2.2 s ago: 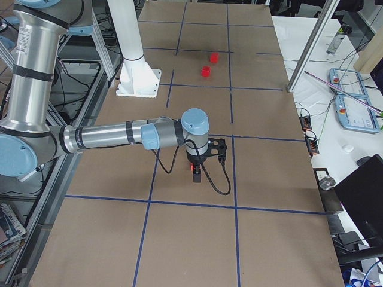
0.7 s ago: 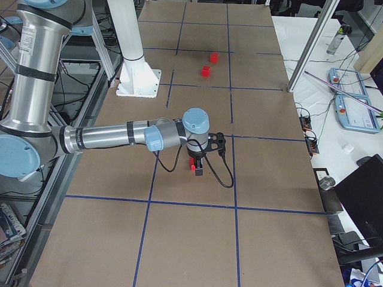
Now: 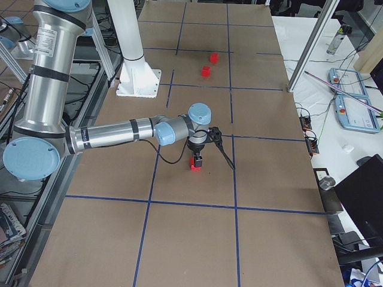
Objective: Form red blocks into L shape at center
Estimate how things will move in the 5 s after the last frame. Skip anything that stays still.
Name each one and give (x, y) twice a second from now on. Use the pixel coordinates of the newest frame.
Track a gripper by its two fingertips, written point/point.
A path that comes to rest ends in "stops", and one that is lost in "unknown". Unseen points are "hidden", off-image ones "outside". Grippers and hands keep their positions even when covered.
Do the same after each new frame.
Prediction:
red block: (195, 164) (195, 164) (195, 164) (195, 164) (195, 164) (199, 149) (204, 126) (203, 110) (202, 95) (200, 84) (199, 83)
robot's right gripper: (192, 150)/(196, 166) (191, 148)/(195, 164) (192, 149)/(196, 164) (193, 152)/(197, 166) (193, 156)/(197, 169) (194, 156)/(196, 164) (201, 120)/(203, 128) (200, 88)/(201, 95) (201, 80)/(201, 86) (200, 80)/(199, 85) (198, 78)/(197, 84)

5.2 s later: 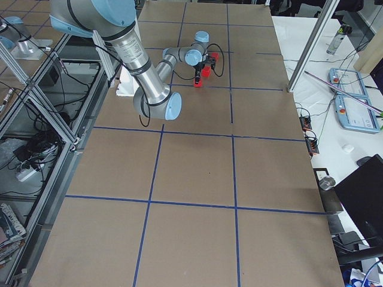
robot's left gripper: outside outside outside outside (211, 0)/(208, 3) (213, 18)/(209, 21) (209, 46)/(204, 50) (206, 60)/(203, 66) (206, 65)/(203, 71) (206, 68)/(204, 74) (207, 70)/(205, 75)
robot's right gripper: (197, 79)/(196, 84) (196, 79)/(195, 85) (196, 79)/(195, 85) (197, 75)/(197, 84) (202, 73)/(201, 83) (202, 82)/(202, 94) (196, 86)/(195, 99) (193, 90)/(192, 102) stops

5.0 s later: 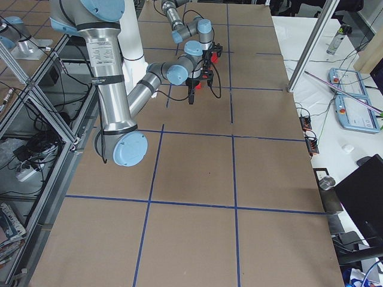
red block: (206, 72) (206, 76) (205, 80) (205, 83) stops
robot's left gripper: (207, 70)/(205, 75) (209, 74)/(208, 79) (209, 79)/(208, 84) (207, 80)/(208, 85) (207, 80)/(207, 85) (204, 80)/(204, 85) (204, 80)/(204, 85) (203, 80)/(203, 85) (203, 80)/(203, 85) (202, 80)/(202, 86) (203, 73)/(202, 80)

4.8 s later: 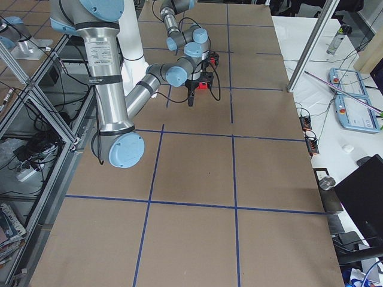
red block: (214, 57) (214, 57) (214, 57) (214, 57) (214, 57) (214, 58) (214, 59) (214, 61) (212, 63) (206, 66) (203, 70)
robot's left gripper: (202, 76)/(202, 84) (206, 62)/(205, 68) (210, 50)/(207, 57) (213, 47)/(210, 54) (214, 51)/(212, 57) (214, 53)/(212, 60) (214, 55)/(212, 60) (214, 56)/(215, 60) (208, 62)/(213, 65) (202, 65)/(208, 67) (198, 68)/(206, 69)

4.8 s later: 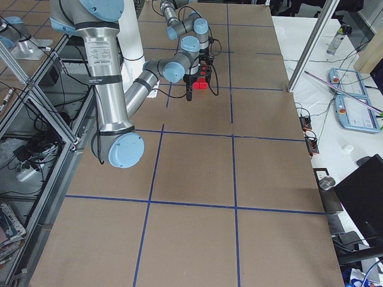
red block: (203, 69) (203, 71) (203, 74) (203, 77) stops
robot's left gripper: (199, 67)/(206, 69) (198, 69)/(206, 69) (199, 73)/(207, 73) (198, 74)/(206, 74) (198, 75)/(205, 74) (197, 75)/(205, 75) (196, 76)/(204, 76) stops

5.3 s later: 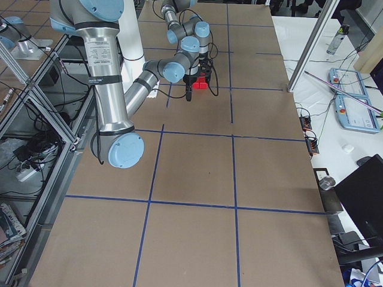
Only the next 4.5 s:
robot's left gripper: (193, 72)/(206, 73) (195, 60)/(207, 63) (197, 42)/(206, 47) (206, 26)/(210, 33) (217, 6)/(217, 13) outside/(217, 0) outside outside outside outside
robot's right gripper: (190, 88)/(189, 101) (194, 94)/(192, 107) (200, 103)/(197, 117) (204, 122)/(203, 137) (203, 147)/(204, 165) (200, 163)/(200, 183) (195, 166)/(195, 186) (192, 165)/(191, 185) stops

